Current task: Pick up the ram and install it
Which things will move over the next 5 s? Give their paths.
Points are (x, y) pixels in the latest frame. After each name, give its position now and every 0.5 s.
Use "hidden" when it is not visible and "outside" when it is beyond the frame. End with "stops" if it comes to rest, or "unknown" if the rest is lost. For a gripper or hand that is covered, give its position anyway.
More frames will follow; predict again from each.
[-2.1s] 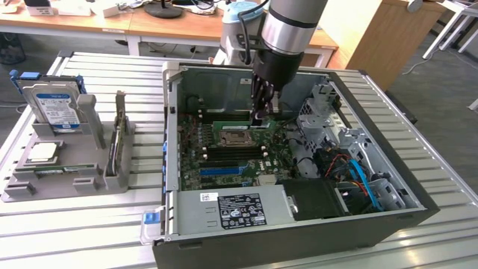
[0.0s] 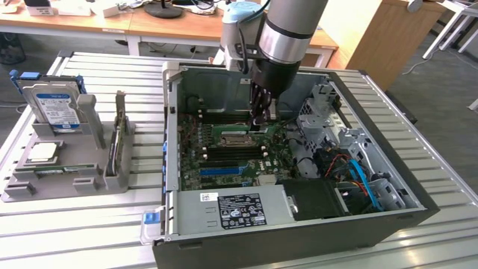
green RAM stick: (240, 131) (240, 132) (240, 133) (240, 134) (240, 134) (240, 134) (239, 136) (239, 137) stops

